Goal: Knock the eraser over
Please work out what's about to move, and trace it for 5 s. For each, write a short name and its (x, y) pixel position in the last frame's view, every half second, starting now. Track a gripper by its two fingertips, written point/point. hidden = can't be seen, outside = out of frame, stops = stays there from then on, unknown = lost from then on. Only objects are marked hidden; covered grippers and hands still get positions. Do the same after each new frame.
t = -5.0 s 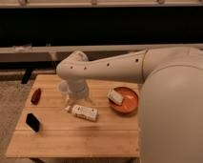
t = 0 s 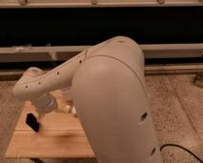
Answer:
robot's right gripper: (41, 121)/(66, 112) (41, 120)/(66, 111) (41, 120)/(65, 111) (41, 121)/(65, 111) (41, 122)/(65, 111) (41, 121)/(65, 110) (41, 120)/(65, 110) (41, 120)/(64, 109) (40, 120)/(63, 109) (38, 120)/(61, 109) (37, 120)/(60, 108)

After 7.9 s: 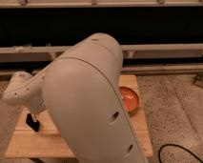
robot's right gripper: (36, 119)/(58, 106) (38, 120)/(59, 106) (40, 120)/(60, 107) (37, 119)/(57, 105) (35, 119)/(55, 105) (32, 120)/(53, 104) (30, 120)/(50, 104) (29, 120)/(50, 103) (34, 119)/(55, 104) (36, 121)/(55, 106) (36, 124)/(55, 108)

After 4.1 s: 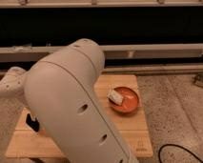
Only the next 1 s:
black eraser: (33, 122) (32, 122) (28, 123)
robot's right gripper: (35, 119)/(56, 104) (36, 122)/(55, 106) (36, 124)/(55, 108)

